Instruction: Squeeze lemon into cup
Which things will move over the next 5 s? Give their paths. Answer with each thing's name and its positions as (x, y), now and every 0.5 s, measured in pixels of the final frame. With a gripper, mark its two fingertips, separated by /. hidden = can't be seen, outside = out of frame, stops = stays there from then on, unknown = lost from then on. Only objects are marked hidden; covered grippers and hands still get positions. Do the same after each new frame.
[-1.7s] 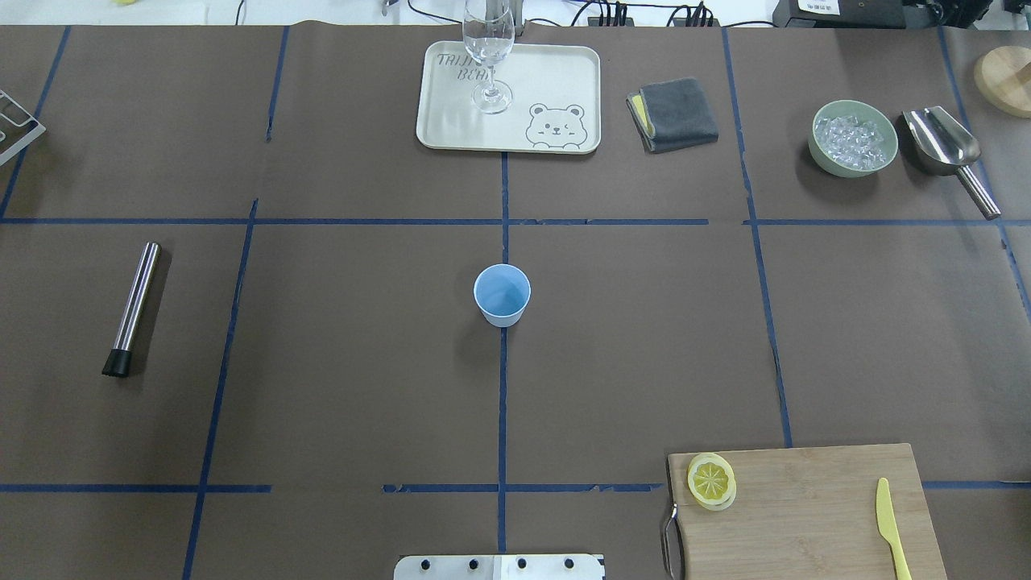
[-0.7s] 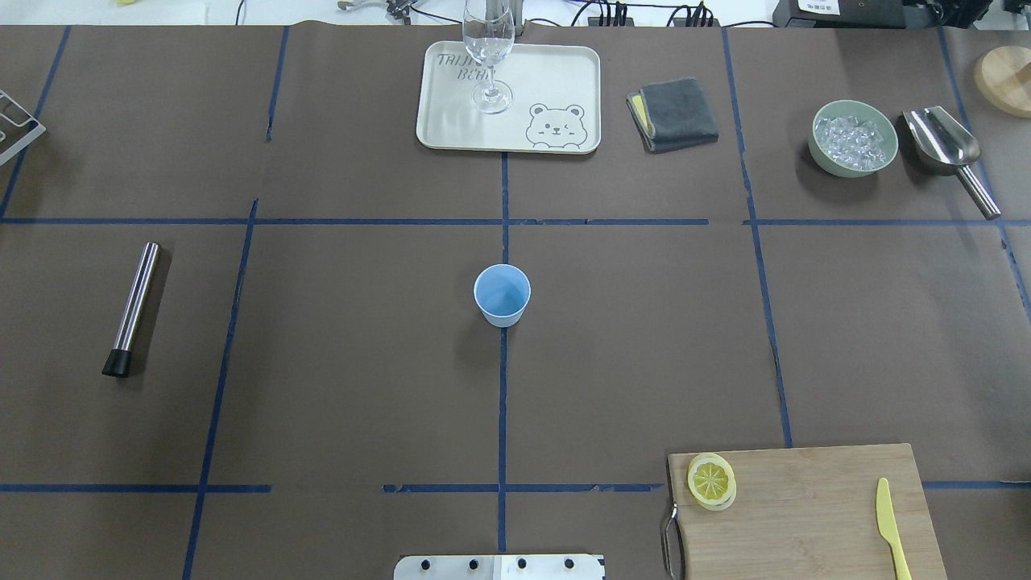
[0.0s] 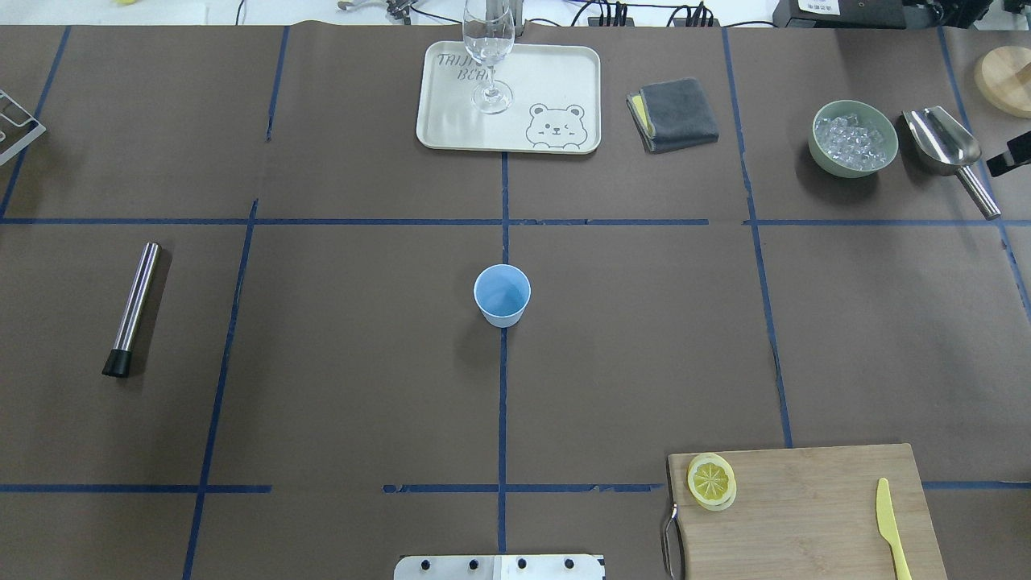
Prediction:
robot's right gripper: (991, 170)/outside (852, 207)/(918, 208) (761, 318)/(825, 325) (702, 434)/(766, 434) (690, 487)/(754, 482) (678, 493)/(742, 489) (677, 491)/(740, 486) (682, 487)/(738, 483) (687, 481)/(735, 478) (691, 474)/(733, 473) (696, 465)/(733, 464)

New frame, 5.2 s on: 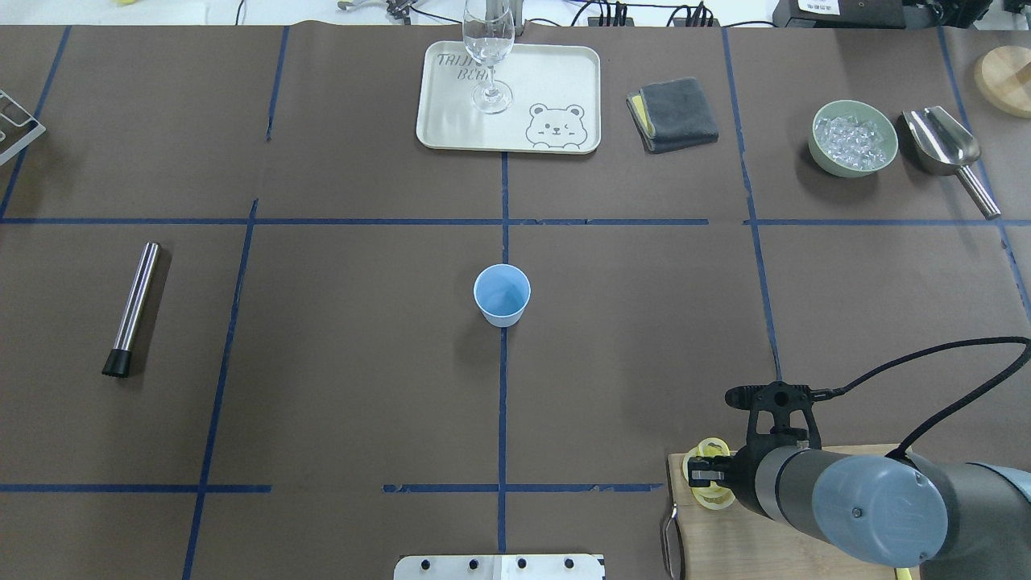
lemon slice: (714, 461) (716, 462) (703, 451) (633, 399) (563, 346) (509, 297) (503, 286) (501, 287) (503, 300) stops
robot's right gripper: (699, 464)/(729, 463) (703, 465)/(731, 465) (705, 471)/(734, 470) (674, 443)/(705, 444) (553, 354)/(585, 358) (496, 292)/(526, 298) (486, 280)/(514, 285) (483, 281)/(518, 287) (471, 270)/(535, 283) (531, 235)/(597, 246) (648, 200)/(716, 201)

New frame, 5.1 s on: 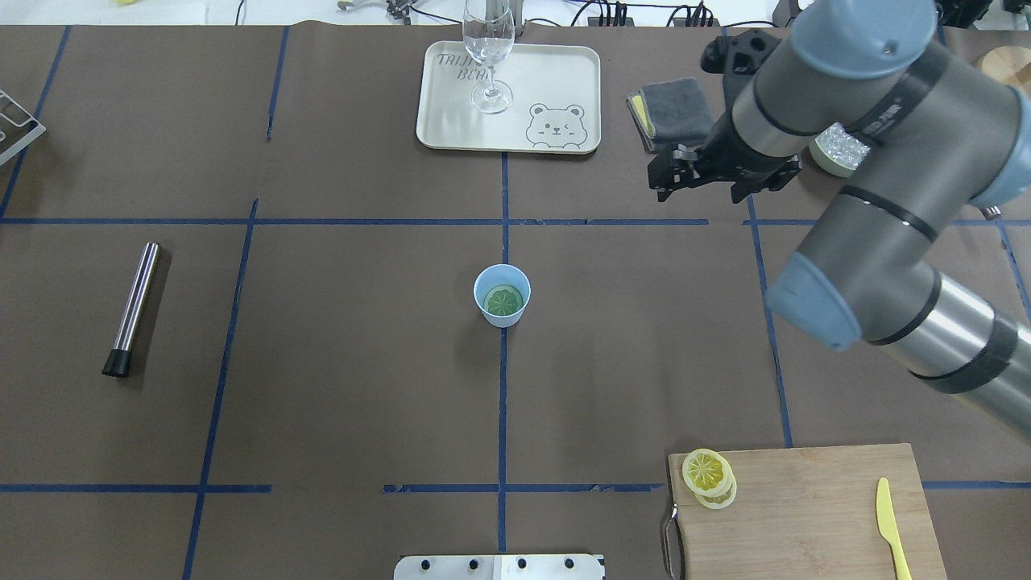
steel muddler with black tip: (132, 311) (132, 311) (132, 311) (132, 311) (132, 311) (132, 311) (132, 311) (133, 290) (153, 239) (248, 166) (339, 149)
robot's left gripper: outside (4, 263)/(67, 267) (73, 293)/(131, 296) (99, 291)/(156, 294) (104, 283)/(161, 288) (107, 287)/(163, 292) (122, 294)/(159, 297) (135, 282)/(152, 284) (139, 220)/(158, 225) (247, 152)/(269, 156) (328, 124)/(350, 126)
robot's right gripper: (662, 196)/(730, 197) (827, 168)/(892, 163) (953, 165)/(1016, 160) (974, 169)/outside (976, 167)/outside (976, 166)/outside (975, 164)/outside (974, 162)/outside (979, 164)/outside (997, 170)/outside outside

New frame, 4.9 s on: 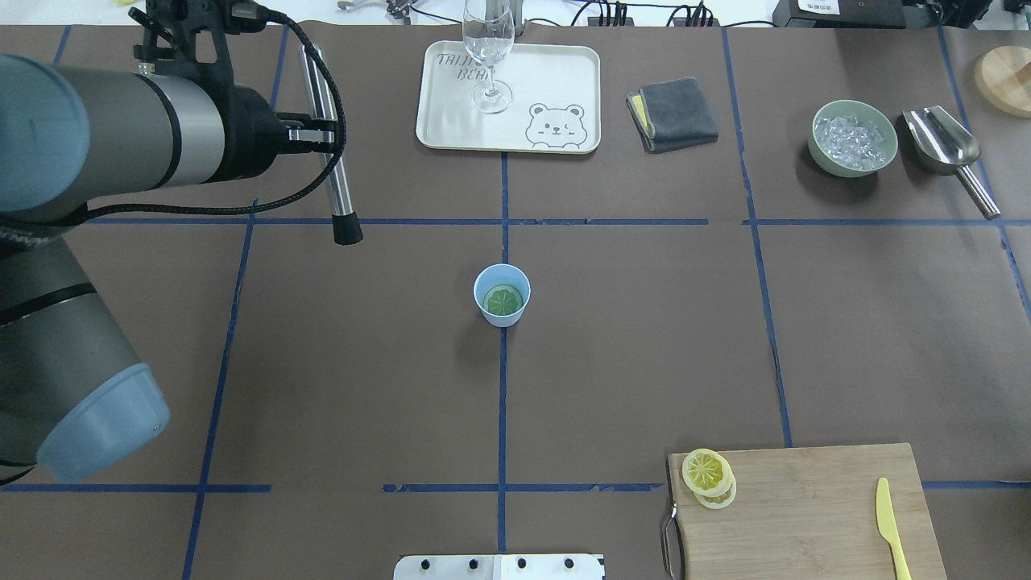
steel muddler with black tip: (330, 145) (376, 167) (422, 190) (464, 211) (479, 229) (493, 245) (496, 250) (499, 250) (479, 197) (401, 171) (253, 176)
robot's left gripper: (320, 132)/(342, 135) (368, 142)/(391, 145) (418, 183)/(439, 186) (459, 199)/(479, 203) (476, 212)/(496, 216) (485, 236)/(504, 240) (485, 249)/(503, 254) (493, 239)/(512, 244) (482, 180)/(503, 186) (394, 160)/(412, 166) (244, 160)/(261, 166)

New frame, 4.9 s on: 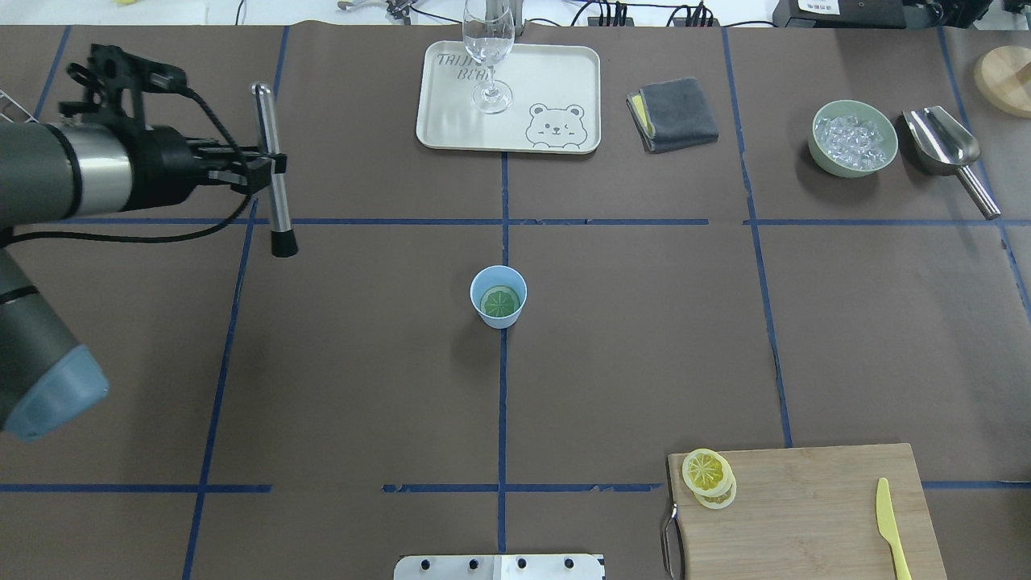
steel muddler with black tip: (274, 169) (168, 206) (101, 257) (109, 307) (105, 313) (100, 319) (95, 324) stops
robot's left gripper: (272, 159)/(289, 166) (163, 191)/(180, 195) (102, 240)/(122, 245) (113, 293)/(132, 297) (119, 309)/(137, 311) (109, 313)/(127, 315) (94, 309)/(115, 311) (59, 283)/(119, 288) (2, 190)/(69, 195) outside outside

